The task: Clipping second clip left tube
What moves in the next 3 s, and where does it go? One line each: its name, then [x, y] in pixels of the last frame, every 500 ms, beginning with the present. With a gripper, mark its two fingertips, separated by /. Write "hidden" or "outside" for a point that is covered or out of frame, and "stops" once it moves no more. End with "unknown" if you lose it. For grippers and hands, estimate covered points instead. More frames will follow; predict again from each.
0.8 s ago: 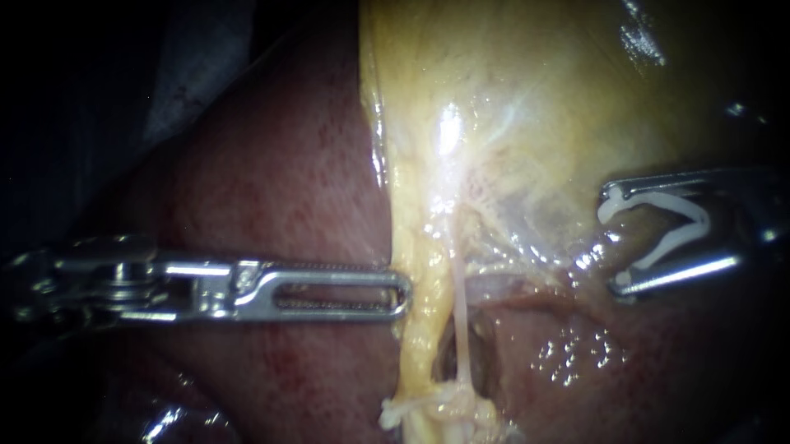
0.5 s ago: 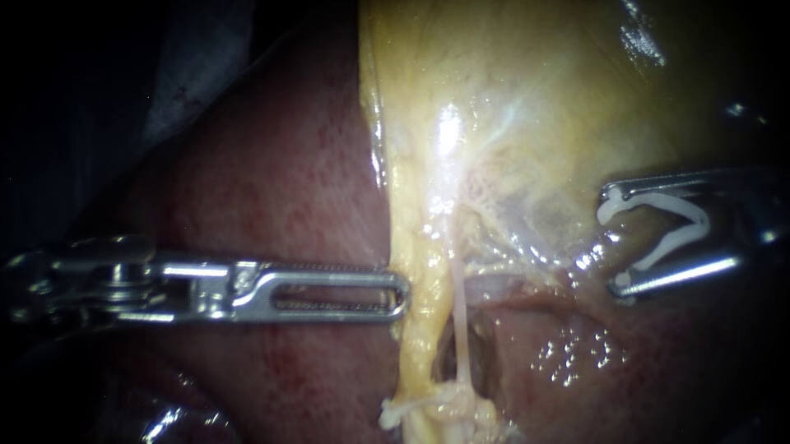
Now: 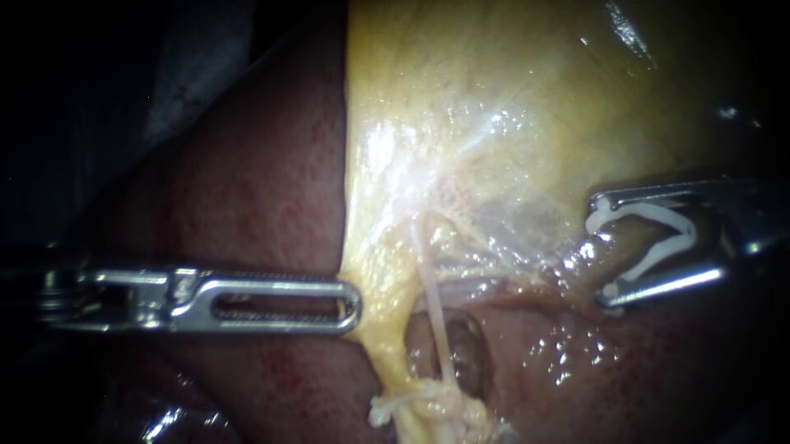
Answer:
white surgical clip: [643, 248] [595, 289] [460, 366] [433, 370] [399, 392] [390, 392] [384, 392]
right gripper: [591, 201]/[599, 302] [546, 242]/[552, 344] [422, 331]/[420, 421] [405, 331]/[390, 418] [362, 355]/[364, 434] [352, 374]/[355, 420] [344, 390]/[348, 409]

